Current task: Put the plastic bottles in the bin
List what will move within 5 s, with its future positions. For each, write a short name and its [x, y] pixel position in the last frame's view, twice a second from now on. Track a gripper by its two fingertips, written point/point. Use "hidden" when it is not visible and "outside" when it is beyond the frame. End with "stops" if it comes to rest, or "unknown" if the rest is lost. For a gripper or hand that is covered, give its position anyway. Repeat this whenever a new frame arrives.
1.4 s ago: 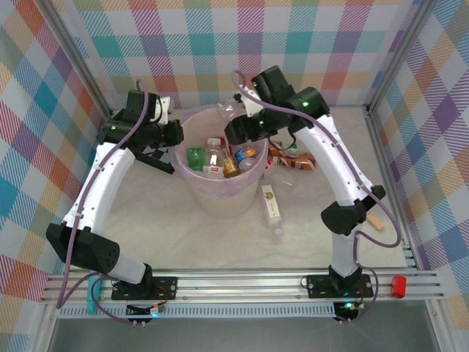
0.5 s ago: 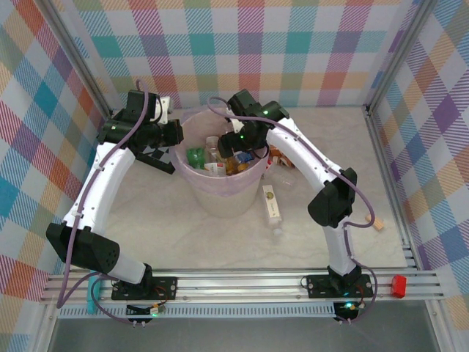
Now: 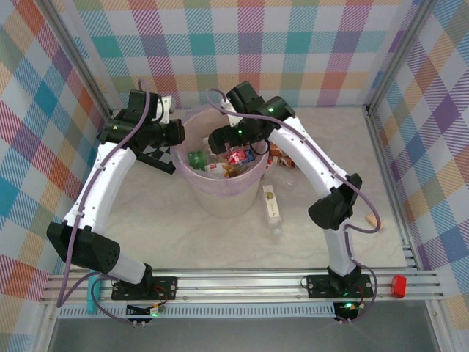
square bottle with cream label: [272, 208] [272, 208] [272, 208] [272, 208] [272, 208] [275, 205] [280, 201] [288, 187] [294, 158] [267, 128] [229, 128]
robot's right gripper: [216, 147]/[241, 138] [234, 133]/[261, 123] [284, 164]/[308, 163] [279, 203]/[300, 207] [266, 215]/[287, 220] [268, 218]/[285, 221] [271, 217]/[286, 219] [281, 205]/[296, 206] [288, 177]/[304, 177] [260, 146]/[275, 143] [226, 151]/[240, 146]

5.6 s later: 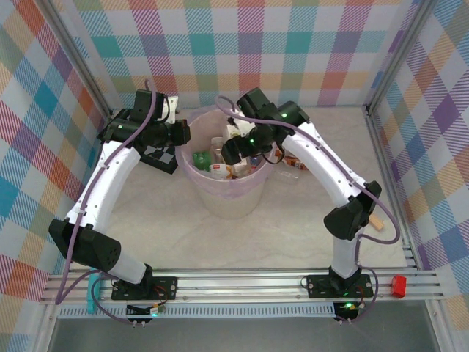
square bottle with cream label: [236, 149] [232, 156] [229, 161] stops
water bottle with red and white label: [279, 169] [279, 169] [279, 169] [279, 169] [279, 169] [279, 169] [279, 169] [278, 169] [278, 168] [285, 158] [300, 136]
robot's right gripper: [229, 159]/[248, 151] [227, 145]/[241, 139] [221, 149]/[234, 145] [238, 138]/[254, 128] [293, 154]/[311, 147] [287, 175]/[305, 163] [276, 180]/[291, 167] [273, 182]/[287, 172] [275, 188]/[287, 181] [280, 183]/[291, 177] [302, 164]/[317, 161]

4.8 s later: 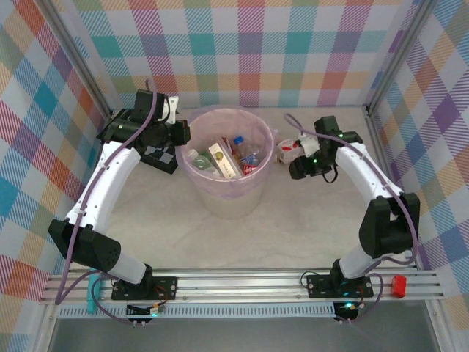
bin with pink liner: [226, 162] [226, 162] [226, 162] [226, 162] [226, 162] [223, 159] [219, 157] [202, 157] [196, 158] stops
clear bottle with blue cap: [247, 155] [247, 155] [247, 155] [247, 155] [247, 155] [245, 155] [241, 153] [224, 153] [218, 154] stops
square bottle with cream label: [226, 161] [226, 161] [226, 161] [226, 161] [226, 161] [222, 158] [218, 156] [203, 156] [196, 158] stops
water bottle with red and white label: [291, 151] [301, 119] [256, 115] [230, 137] [235, 139] [232, 139] [228, 139] [212, 139] [206, 140] stops
robot's left gripper: [187, 135]/[188, 135] [187, 135]/[188, 135] [187, 135]/[188, 135] [187, 135]/[188, 135] [187, 135]/[188, 135] [186, 135]/[187, 135] [177, 135]/[177, 135] [156, 139]/[156, 139] stops
robot's right gripper: [293, 175]/[307, 171] [307, 143]/[323, 141] [258, 148]/[271, 141] [241, 159]/[260, 146] [229, 148]/[243, 137] [223, 149]/[236, 139] [242, 132]/[259, 121] [262, 131]/[284, 129] [264, 134]/[282, 146] [254, 135]/[267, 149] [251, 142]/[261, 154]

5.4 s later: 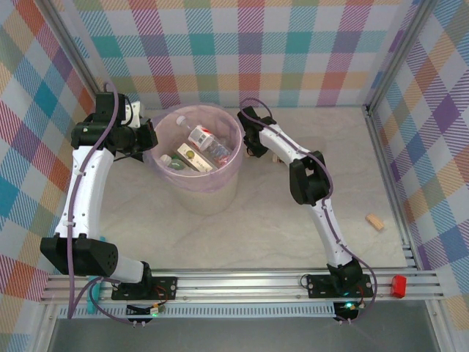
bin with pink liner: [196, 158] [196, 159] [204, 160] [216, 161] [228, 162] stops
clear bottle with blue cap: [218, 154] [219, 155] [226, 157] [239, 158] [251, 160] stops
square bottle with cream label: [196, 158] [197, 159] [204, 160] [216, 160] [228, 161] [232, 163] stops
water bottle with red and white label: [205, 140] [206, 141] [215, 142] [228, 143] [241, 144] stops
brown coffee bottle: [262, 145] [271, 129] [266, 123] [252, 122] [238, 121] [231, 135] [226, 152] [226, 156] stops
robot's left gripper: [153, 141]/[154, 141] [154, 141]/[155, 141] [165, 143]/[166, 143] [182, 140]/[182, 140] [194, 135]/[195, 135] stops
robot's right gripper: [253, 145]/[258, 151] [258, 132]/[265, 136] [280, 122]/[289, 124] [290, 124]/[300, 123] [246, 136]/[254, 133] [224, 160]/[235, 155] [214, 163]/[235, 156] [235, 144]/[260, 135] [292, 144]/[316, 140] [297, 155]/[314, 143] [297, 168]/[309, 152]

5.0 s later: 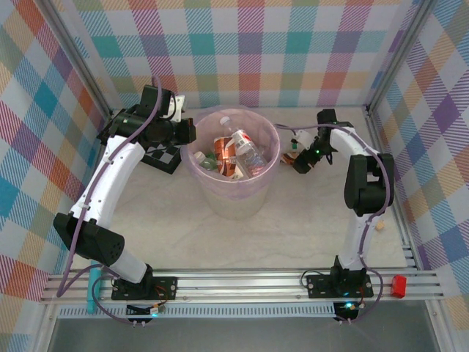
brown coffee bottle: [295, 159] [294, 158] [295, 155] [306, 138] [284, 121] [254, 129] [257, 131] [257, 132] [260, 134] stops
robot's right gripper: [297, 168]/[309, 152] [297, 172]/[307, 161] [299, 173]/[308, 164] [307, 158]/[320, 150] [284, 145]/[299, 135] [258, 156]/[274, 142] [258, 144]/[274, 130] [253, 146]/[267, 133] [254, 123]/[264, 114] [250, 132]/[260, 125] [273, 112]/[302, 104]

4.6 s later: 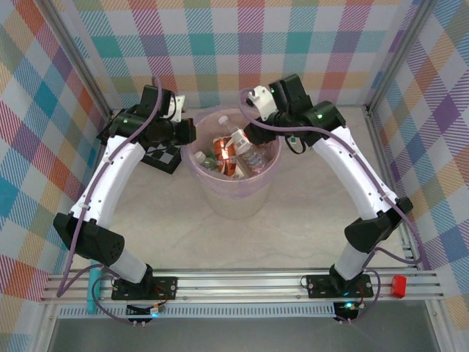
bin with pink liner: [231, 162] [230, 162] [230, 161] [229, 160] [229, 160] [229, 160] [243, 161] [268, 163] [288, 167] stops
clear bottle with blue cap: [254, 161] [253, 160] [253, 160] [251, 158] [251, 158] [251, 158] [265, 160] [289, 164] [310, 171] [314, 173] [314, 173]
square bottle with cream label: [233, 164] [233, 164] [232, 164] [231, 162] [231, 162] [231, 162] [245, 164] [268, 166] [288, 172] [292, 174] [292, 175]
water bottle with red and white label: [243, 144] [243, 144] [242, 144] [239, 142] [239, 142] [239, 142] [254, 143] [279, 147] [301, 153] [307, 155] [307, 155]
brown coffee bottle: [226, 156] [225, 156] [224, 155] [221, 154] [221, 154] [221, 154] [236, 155] [260, 157] [280, 162] [286, 164] [289, 166]
brown coffee bottle: [262, 134] [262, 134] [262, 134] [259, 131] [259, 131] [259, 131] [275, 134] [301, 140] [323, 149] [328, 151] [327, 151]
clear bottle with green neck band: [305, 142] [305, 142] [305, 142] [305, 142] [305, 142] [307, 142] [325, 136] [355, 125] [332, 120] [284, 137] [274, 147]
robot's left gripper: [194, 135]/[195, 135] [194, 135]/[195, 135] [191, 135]/[192, 135] [188, 135]/[188, 135] [188, 136]/[189, 136] [188, 136]/[189, 136] [194, 136]/[194, 136] [229, 132]/[229, 132] [260, 132]/[260, 132] stops
robot's right gripper: [249, 131]/[262, 122] [286, 106]/[316, 102] [306, 121]/[326, 137] [306, 129]/[316, 149] [305, 136]/[312, 153] [307, 138]/[312, 150] [319, 136]/[325, 147] [352, 119]/[363, 129] [341, 103]/[354, 111] [270, 132]/[284, 133] [265, 131]/[288, 138]

